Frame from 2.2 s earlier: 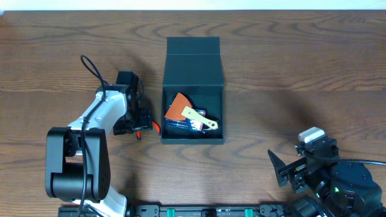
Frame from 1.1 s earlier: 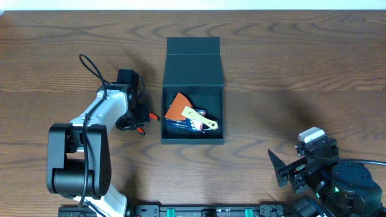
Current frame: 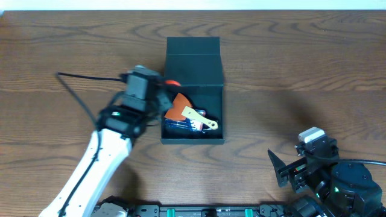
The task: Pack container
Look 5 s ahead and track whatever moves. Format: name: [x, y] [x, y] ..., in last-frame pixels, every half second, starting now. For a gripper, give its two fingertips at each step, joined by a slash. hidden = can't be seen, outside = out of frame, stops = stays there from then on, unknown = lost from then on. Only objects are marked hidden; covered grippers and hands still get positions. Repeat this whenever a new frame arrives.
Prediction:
red-handled pliers: [164, 94] [187, 106] hidden hidden [178, 117] stops
robot's left gripper: [166, 96]/[167, 96] [195, 110]/[196, 110] [197, 122]/[198, 122] [193, 130]/[203, 117] [182, 112]/[203, 93] [155, 107]/[184, 104] [153, 115]/[183, 113] [136, 97]/[163, 85] [124, 73]/[126, 70] [139, 81]/[139, 80] [155, 84]/[155, 83]
robot's right gripper: [270, 152]/[304, 135] [270, 152]/[304, 135] [270, 152]/[304, 135] [270, 152]/[304, 135] [270, 152]/[304, 135] [270, 152]/[304, 135] [267, 149]/[301, 131] [247, 98]/[283, 87] [251, 59]/[252, 59] [238, 72]/[238, 72] [230, 86]/[230, 86]

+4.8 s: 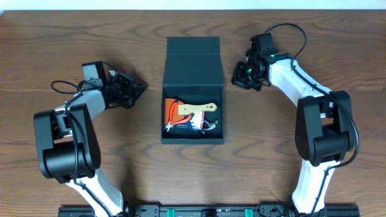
dark green box with hinged lid: [193, 90] [193, 90] [193, 90] [194, 88] [192, 81] [188, 71] [192, 104] [193, 111] stops
robot's left gripper: [145, 85]/[145, 84] [162, 76]/[162, 76] [167, 72]/[167, 71] [167, 67]/[168, 67] [168, 63]/[168, 63] [165, 58]/[165, 58] [160, 76]/[161, 76] [147, 98]/[148, 98] [132, 108]/[155, 92] [124, 103]/[152, 95] [116, 152]/[149, 152]
robot's right gripper: [233, 82]/[233, 82] [229, 83]/[229, 83] [225, 78]/[225, 78] [217, 70]/[217, 70] [213, 64]/[213, 64] [215, 56]/[215, 56] [217, 65]/[217, 65] [224, 84]/[225, 84] [214, 90]/[240, 88] [252, 104]/[283, 90] [295, 174]/[336, 149]

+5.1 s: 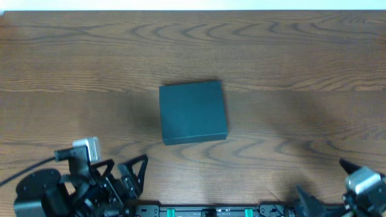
robot's left gripper: [116, 158]/[149, 159] [117, 173]/[151, 176] [117, 173]/[151, 176] [97, 153]/[135, 154] [98, 142]/[131, 138] [104, 148]/[134, 143] stops
robot's right gripper: [297, 184]/[338, 160] [299, 198]/[338, 174] [298, 199]/[337, 176] [298, 199]/[337, 176] [299, 199]/[338, 176] [299, 199]/[338, 175] [299, 199]/[338, 176] [299, 197]/[339, 174] [283, 153]/[320, 140] [267, 150]/[297, 141] [264, 154]/[293, 144]

